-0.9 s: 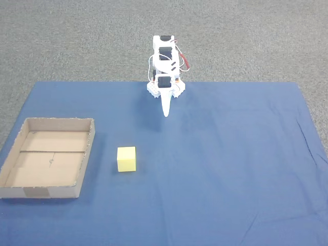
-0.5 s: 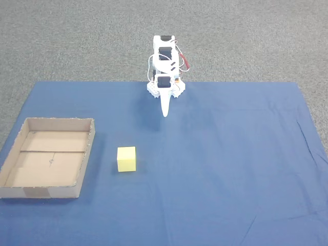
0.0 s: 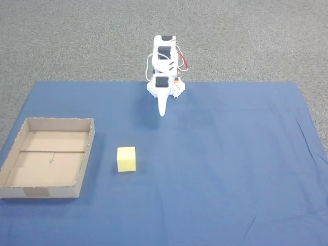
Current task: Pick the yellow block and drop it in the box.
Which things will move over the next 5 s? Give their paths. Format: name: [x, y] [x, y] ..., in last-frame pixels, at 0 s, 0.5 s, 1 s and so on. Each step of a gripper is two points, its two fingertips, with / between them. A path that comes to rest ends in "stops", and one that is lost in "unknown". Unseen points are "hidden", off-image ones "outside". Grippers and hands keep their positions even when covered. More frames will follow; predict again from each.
yellow block: [127, 159] [127, 159] [127, 159] [126, 156] [73, 130] [36, 121] [40, 142] [43, 154] stops
white robot gripper: [162, 116]/[162, 114] [126, 131]/[127, 127] [127, 161]/[129, 150] [128, 163]/[130, 152] [71, 134]/[78, 129] [56, 113]/[65, 112] [124, 111]/[128, 110] [165, 111]/[165, 110] [166, 115]/[166, 114] stops

